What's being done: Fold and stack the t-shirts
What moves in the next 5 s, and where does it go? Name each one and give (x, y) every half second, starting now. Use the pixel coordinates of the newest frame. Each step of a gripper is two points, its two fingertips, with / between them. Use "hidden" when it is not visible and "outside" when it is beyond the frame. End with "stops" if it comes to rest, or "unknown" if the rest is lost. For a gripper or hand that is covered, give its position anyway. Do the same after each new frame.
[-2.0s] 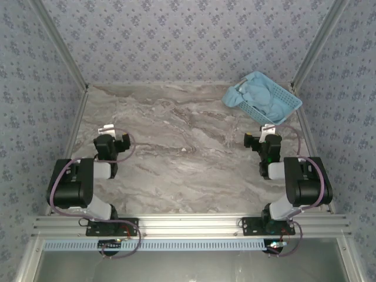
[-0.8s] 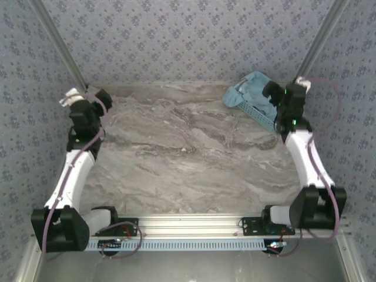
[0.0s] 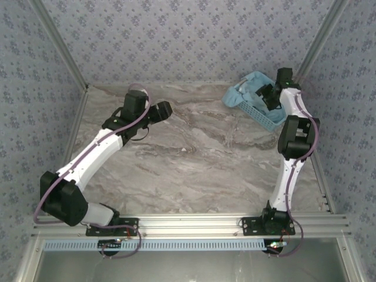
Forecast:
light blue t-shirt: (257, 97) (257, 97) (232, 85) (194, 117) (174, 147) (174, 147) (174, 147) (178, 142) (201, 113) (179, 128) (168, 136)
robot's left gripper: (153, 114)/(168, 108) (149, 116)/(162, 111) (145, 125)/(157, 120) (125, 128)/(139, 121) (137, 151)/(150, 148) (172, 163)/(188, 165) (180, 151)/(195, 155) (200, 135)/(200, 135) (206, 76)/(206, 76) (129, 150)/(139, 144) (163, 154)/(176, 149)
robot's right gripper: (259, 95)/(265, 104) (258, 99)/(258, 100) (253, 40)/(253, 40) (186, 74)/(186, 74) (177, 133)/(180, 134) (211, 125)/(221, 130) (221, 146)/(230, 152) (231, 139)/(239, 145) (254, 130)/(262, 138) (239, 142)/(248, 148) (215, 146)/(224, 151)

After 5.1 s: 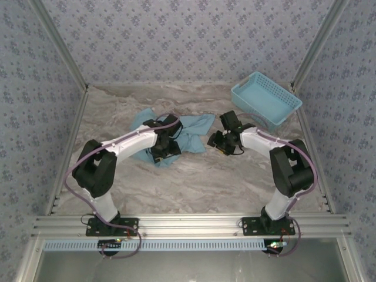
light blue t-shirt: (167, 136) (167, 136) (167, 137) (166, 142) (178, 148) (203, 149) (201, 150) (199, 150) (200, 149) (200, 149) (196, 146)
robot's left gripper: (162, 160)/(175, 155) (173, 155)/(188, 151) (173, 152)/(173, 152) (158, 160)/(158, 160) (146, 151)/(146, 151) (135, 149)/(135, 149) (124, 146)/(124, 146) (124, 153)/(134, 148) (138, 176)/(149, 173) (147, 169)/(147, 169) (127, 130)/(127, 130)
robot's right gripper: (211, 145)/(219, 150) (210, 145)/(218, 150) (212, 141)/(220, 147) (197, 130)/(203, 135) (209, 122)/(210, 122) (235, 108)/(235, 108) (223, 112)/(223, 112) (227, 112)/(236, 117) (226, 141)/(238, 147) (232, 154)/(244, 160) (240, 159)/(250, 165)

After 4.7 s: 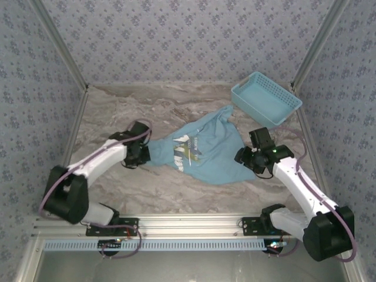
light blue t-shirt: (200, 149) (193, 145) (194, 146) (196, 148) (199, 149) (197, 154) (197, 163) (197, 163) (197, 163) (197, 163) (204, 159)
robot's left gripper: (141, 161)/(141, 161) (124, 123)/(124, 123) (124, 128)/(124, 128) (134, 157)/(134, 157) (134, 159)/(134, 159) (128, 158)/(128, 158) (127, 154)/(127, 154) (128, 150)/(128, 150) (128, 148)/(128, 148) (130, 148)/(130, 148) (131, 146)/(131, 146)
robot's right gripper: (238, 159)/(249, 165) (240, 152)/(249, 159) (222, 107)/(231, 113) (207, 107)/(219, 110) (205, 110)/(215, 112) (221, 129)/(225, 130) (226, 134)/(233, 138) (227, 121)/(233, 128) (232, 126)/(237, 133) (232, 127)/(236, 132) (237, 125)/(237, 125)

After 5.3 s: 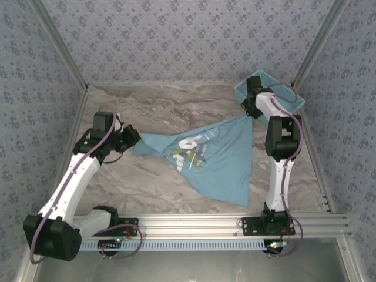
light blue t-shirt: (209, 157) (213, 154) (214, 152) (199, 148) (180, 146) (173, 97) (168, 65) (171, 100) (175, 129) (179, 133) (182, 136)
robot's left gripper: (139, 136)/(139, 136) (143, 128)/(143, 128) (143, 126)/(143, 126) (110, 112)/(110, 112) (108, 82)/(108, 82) (68, 6)/(68, 6) (107, 109)/(107, 109) (134, 179)/(134, 179) (129, 170)/(129, 170) (132, 189)/(132, 189) (124, 186)/(128, 177)
robot's right gripper: (252, 112)/(252, 112) (257, 111)/(258, 112) (257, 109)/(257, 109) (247, 104)/(248, 105) (233, 90)/(234, 90) (248, 17)/(248, 17) (245, 79)/(246, 80) (236, 149)/(237, 149) (250, 145)/(250, 145) (255, 153)/(255, 153) (259, 155)/(266, 159)

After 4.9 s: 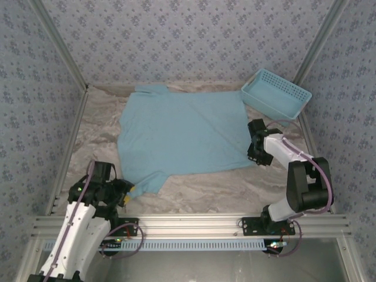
light blue t-shirt: (182, 136) (182, 136) (175, 141) (169, 143) (174, 138) (179, 131) stops
robot's left gripper: (129, 197)/(133, 189) (132, 153)/(134, 149) (130, 145)/(131, 144) (116, 156)/(118, 152) (129, 145)/(131, 141) (131, 130)/(136, 125) (121, 181)/(128, 174) (126, 192)/(132, 187) (133, 191)/(134, 190) (134, 186)/(134, 186) (132, 189)/(132, 189)
robot's right gripper: (257, 160)/(261, 161) (250, 143)/(255, 147) (236, 142)/(242, 146) (222, 136)/(228, 139) (222, 137)/(228, 139) (228, 124)/(235, 127) (225, 129)/(233, 132) (224, 145)/(232, 148) (224, 147)/(232, 150) (239, 150)/(247, 154) (251, 154)/(258, 161)

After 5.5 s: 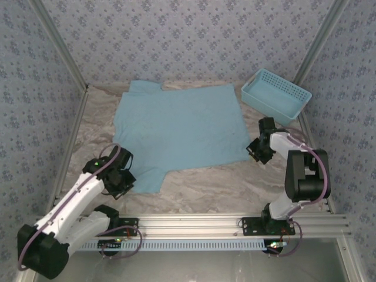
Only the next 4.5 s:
light blue t-shirt: (179, 132) (180, 140) (188, 138) (186, 133) (185, 131) stops
robot's left gripper: (129, 188)/(129, 188) (125, 187)/(125, 187) (131, 150)/(131, 150) (129, 136)/(129, 136) (126, 132)/(126, 132) (125, 126)/(125, 126) (130, 124)/(130, 124) (130, 122)/(136, 119) (125, 145)/(129, 142) (124, 157)/(125, 156)
robot's right gripper: (253, 157)/(253, 157) (257, 177)/(257, 178) (257, 166)/(257, 166) (255, 149)/(255, 149) (251, 142)/(252, 142) (251, 137)/(252, 137) (250, 137)/(251, 137) (249, 136)/(254, 139) (251, 142)/(256, 145) (247, 156)/(249, 157)

